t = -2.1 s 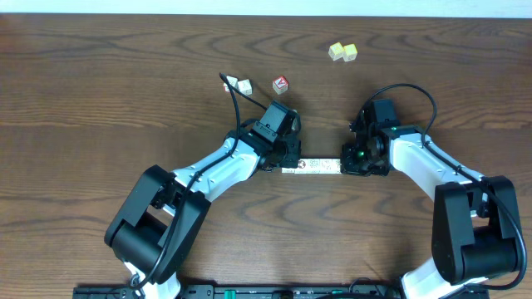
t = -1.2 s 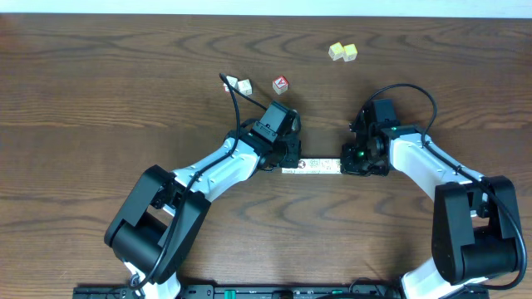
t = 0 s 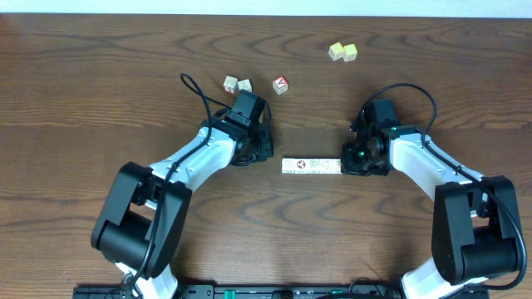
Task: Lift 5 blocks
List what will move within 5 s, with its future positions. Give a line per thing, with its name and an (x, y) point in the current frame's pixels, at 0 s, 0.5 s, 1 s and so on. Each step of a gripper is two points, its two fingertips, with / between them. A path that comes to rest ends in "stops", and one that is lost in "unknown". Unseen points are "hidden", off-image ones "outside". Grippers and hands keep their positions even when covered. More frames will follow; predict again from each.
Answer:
robot's left gripper: (264, 152)/(265, 151) (272, 154)/(273, 154) (281, 161)/(282, 160) (276, 161)/(278, 161) (279, 161)/(280, 161) (281, 163)/(282, 163) (281, 164)/(282, 164) (282, 165)/(283, 165) (277, 168)/(278, 168) (266, 168)/(267, 168) (272, 167)/(273, 167)

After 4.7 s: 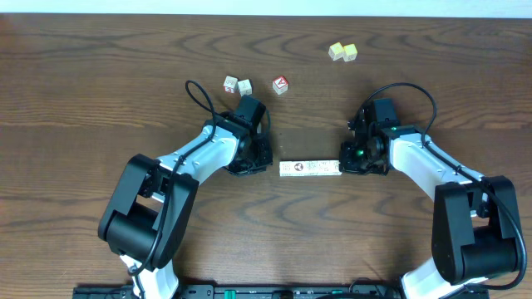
white picture block: (286, 169) (287, 169) (286, 169) (286, 169) (286, 169) (288, 167) (288, 165) (287, 165) (286, 164) (285, 159) (283, 158)
white block with ball picture: (298, 168) (299, 168) (299, 168) (299, 168) (298, 169) (300, 167) (301, 165) (299, 165) (298, 164) (297, 160) (296, 157)
white picture block: (311, 168) (312, 168) (312, 168) (312, 168) (312, 168) (313, 167) (313, 166) (312, 165) (311, 165) (310, 161) (309, 157)
white picture block: (323, 168) (324, 168) (324, 168) (324, 168) (324, 168) (325, 167) (326, 166) (325, 165) (324, 165) (322, 162) (322, 157)
robot's left gripper: (263, 167)/(264, 167) (277, 168)/(278, 168) (279, 168)/(279, 167) (278, 168)/(279, 168) (278, 169)/(279, 169) (280, 165)/(281, 165) (280, 164)/(281, 164) (279, 165)/(280, 165) (279, 164)/(280, 163) (277, 156)/(279, 156) (276, 156)/(277, 156)
robot's right gripper: (342, 165)/(342, 165) (342, 165)/(342, 165) (342, 165)/(342, 165) (342, 167)/(342, 167) (342, 165)/(342, 165) (343, 165)/(343, 165) (343, 165)/(343, 165) (343, 162)/(343, 162) (342, 162)/(342, 162) (339, 161)/(339, 161) (339, 154)/(339, 154)

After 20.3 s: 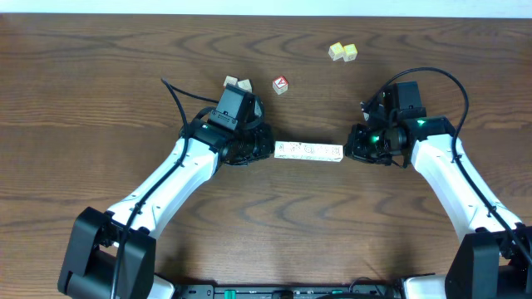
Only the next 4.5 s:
robot's left gripper: (274, 147)/(275, 147) (274, 147)/(275, 147) (274, 147)/(275, 147) (274, 147)/(275, 147) (274, 148)/(275, 147) (274, 148)/(275, 147) (274, 148)/(275, 147) (273, 148)/(275, 148) (272, 148)/(273, 147) (276, 159)/(277, 158)
robot's right gripper: (341, 149)/(341, 149) (341, 149)/(341, 149) (341, 149)/(341, 149) (341, 149)/(341, 149) (341, 147)/(341, 147) (340, 143)/(340, 143) (340, 143)/(340, 143) (339, 143)/(339, 143) (337, 144)/(337, 144) (337, 138)/(337, 138)

